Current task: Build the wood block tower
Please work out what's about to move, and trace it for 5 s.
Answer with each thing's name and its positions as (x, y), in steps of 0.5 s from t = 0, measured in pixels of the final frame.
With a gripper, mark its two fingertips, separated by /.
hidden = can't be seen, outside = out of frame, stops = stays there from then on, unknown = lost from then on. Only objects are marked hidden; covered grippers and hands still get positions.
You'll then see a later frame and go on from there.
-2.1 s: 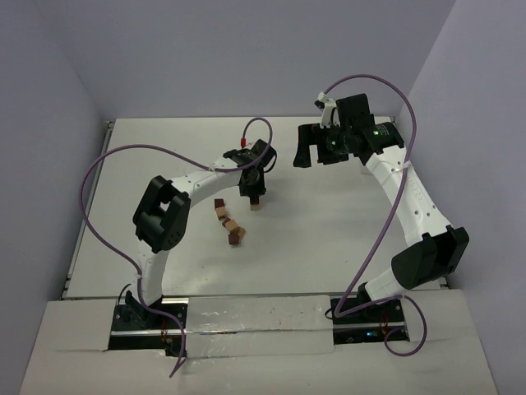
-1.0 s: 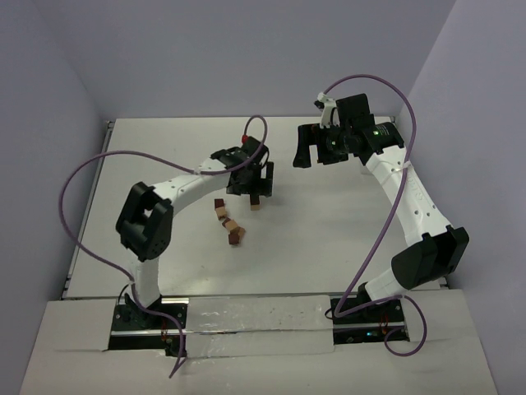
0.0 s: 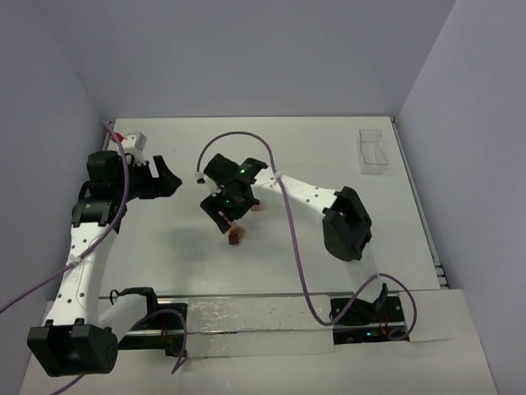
light wood block: (232, 225) (232, 225) (232, 225) (236, 214) (253, 189) (261, 178) (256, 185) (254, 189) stops
robot's left gripper: (158, 181)/(180, 180) (153, 188)/(172, 183) (154, 188)/(173, 182) (155, 188)/(174, 181) (148, 189)/(170, 180) (142, 190)/(165, 179) stops
robot's right gripper: (223, 232)/(238, 217) (220, 230)/(235, 217) (226, 230)/(240, 219) (230, 226)/(238, 221) (257, 172)/(266, 170) (258, 180)/(268, 178) (251, 185)/(260, 183) (249, 189)/(258, 188) stops

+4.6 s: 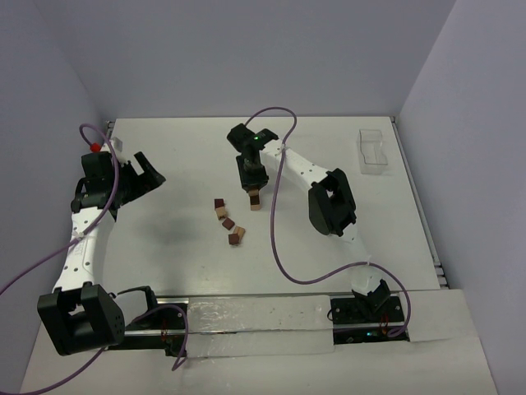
robot's left gripper: (141, 190)/(163, 178) (141, 190)/(163, 178) (141, 190)/(163, 178) (141, 189)/(163, 178) (141, 189)/(163, 177) (141, 189)/(163, 177) (141, 189)/(163, 177) (142, 189)/(164, 178) (196, 195)/(211, 199) (209, 207)/(224, 208) (214, 213)/(228, 213)
robot's right gripper: (249, 191)/(258, 190) (249, 191)/(258, 189) (250, 190)/(259, 188) (251, 190)/(259, 188) (250, 190)/(259, 188) (249, 190)/(258, 189) (247, 192)/(260, 189) (239, 192)/(265, 188) (253, 152)/(282, 148) (294, 146)/(324, 147) (294, 147)/(324, 147)

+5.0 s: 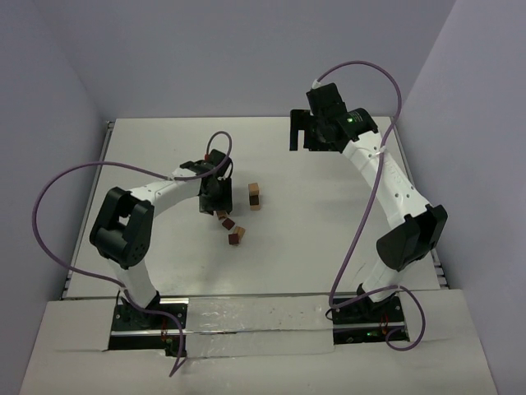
light wood block: (221, 212) (219, 213) (221, 206) (246, 203) (251, 203) (251, 199) stops
robot's left gripper: (214, 213)/(228, 213) (216, 217)/(225, 216) (217, 210)/(226, 209) (247, 205)/(256, 205) (249, 206)/(258, 207) (248, 203)/(257, 203) (247, 201)/(256, 202) (247, 199)/(255, 199) (246, 200)/(257, 200) stops

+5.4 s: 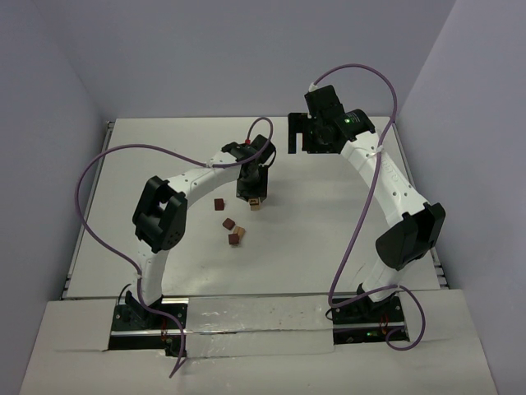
dark brown wood block: (233, 239) (233, 239) (233, 239) (233, 239) (233, 239) (233, 239) hidden hidden (227, 248) stops
robot's left gripper: (248, 200)/(261, 201) (238, 201)/(257, 202) (208, 184)/(226, 190) (188, 184)/(202, 190) (195, 185)/(205, 192) (194, 182)/(205, 188) (192, 179)/(203, 183) (190, 177)/(201, 182) (188, 175)/(201, 180) (187, 167)/(199, 173) (185, 157)/(197, 160)
robot's right gripper: (292, 150)/(321, 150) (291, 151)/(320, 150) (271, 181)/(297, 171) (240, 245)/(255, 224) (233, 247)/(243, 224) (233, 249)/(243, 226) (236, 246)/(242, 229) (230, 234)/(235, 217) (246, 247)/(249, 230) (255, 217)/(256, 198) (265, 191)/(265, 173)

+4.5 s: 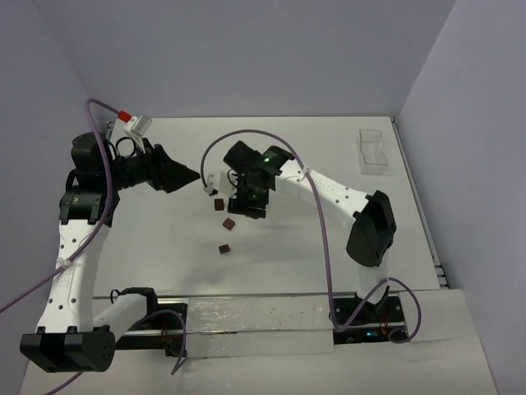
robot's left gripper: (187, 167)/(199, 173) (185, 157)/(197, 160) (179, 152)/(191, 151) (179, 151)/(190, 151) (179, 150)/(189, 149) (179, 149)/(189, 149) (179, 149)/(189, 149) (178, 149)/(188, 149) (178, 149)/(188, 149) (178, 149)/(188, 149) (171, 152)/(183, 151)
robot's right gripper: (255, 217)/(256, 198) (265, 191)/(265, 173) (258, 192)/(255, 175) (257, 195)/(255, 179) (257, 195)/(255, 179) (257, 195)/(256, 180) (257, 195)/(256, 180) (257, 194)/(256, 179) (257, 196)/(256, 179) (256, 197)/(254, 174) (250, 190)/(249, 164)

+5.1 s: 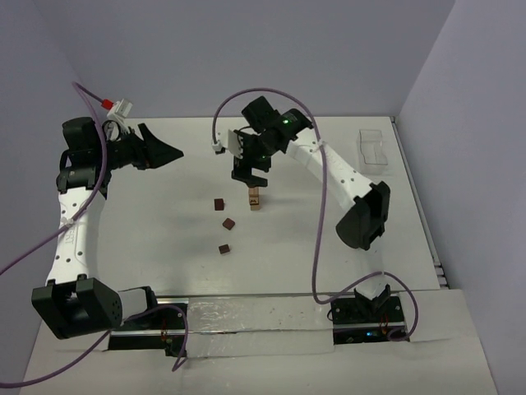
dark brown wood block: (224, 249) (224, 249) (224, 249) (224, 249) (224, 249) hidden hidden (254, 199) (264, 184) (262, 160) (267, 169)
robot's left gripper: (170, 152)/(182, 152) (163, 163)/(178, 164) (153, 166)/(172, 163) (151, 166)/(170, 163) (151, 166)/(170, 162) (151, 166)/(170, 163) (168, 180)/(180, 178) (199, 193)/(209, 195) (192, 184)/(205, 192) (227, 170)/(238, 176) (246, 153)/(258, 156)
robot's right gripper: (249, 187)/(249, 160) (245, 214)/(255, 194) (211, 238)/(223, 227) (215, 242)/(227, 234) (220, 251)/(233, 244) (221, 250)/(229, 246) (237, 211)/(244, 205) (259, 198)/(266, 189) (268, 169)/(274, 172) (263, 148)/(264, 158) (268, 165)/(271, 176)

